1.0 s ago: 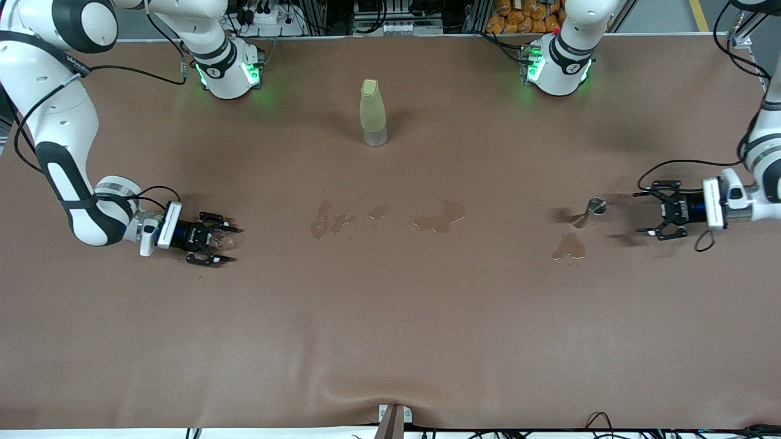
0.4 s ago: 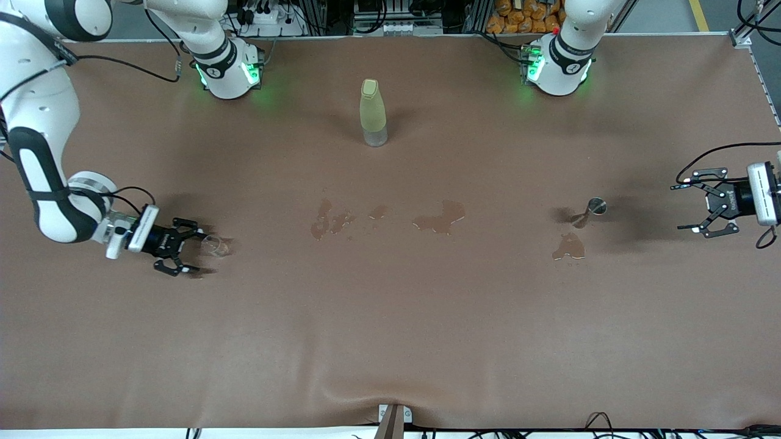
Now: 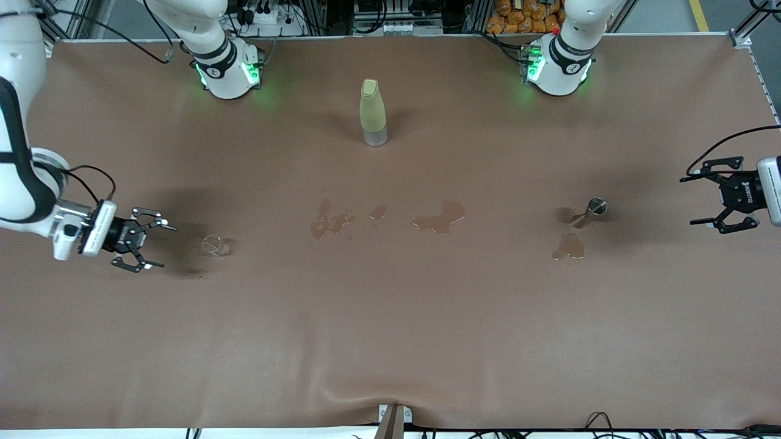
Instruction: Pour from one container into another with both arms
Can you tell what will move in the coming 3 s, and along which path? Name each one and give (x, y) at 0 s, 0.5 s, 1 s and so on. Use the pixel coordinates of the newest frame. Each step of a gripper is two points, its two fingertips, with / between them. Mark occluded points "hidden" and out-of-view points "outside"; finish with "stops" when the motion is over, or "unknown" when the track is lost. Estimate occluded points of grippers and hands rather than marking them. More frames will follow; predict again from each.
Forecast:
robot's left gripper: (680, 183)/(691, 221) (669, 180)/(690, 215) (649, 189)/(688, 209) (651, 192)/(696, 197) (655, 190)/(699, 190) (671, 199)/(714, 196) (670, 210)/(715, 202)
robot's right gripper: (163, 265)/(176, 231) (127, 252)/(146, 219) (94, 219)/(120, 190) (75, 182)/(113, 163) (57, 160)/(106, 149) (37, 158)/(89, 149) (40, 158)/(91, 150)

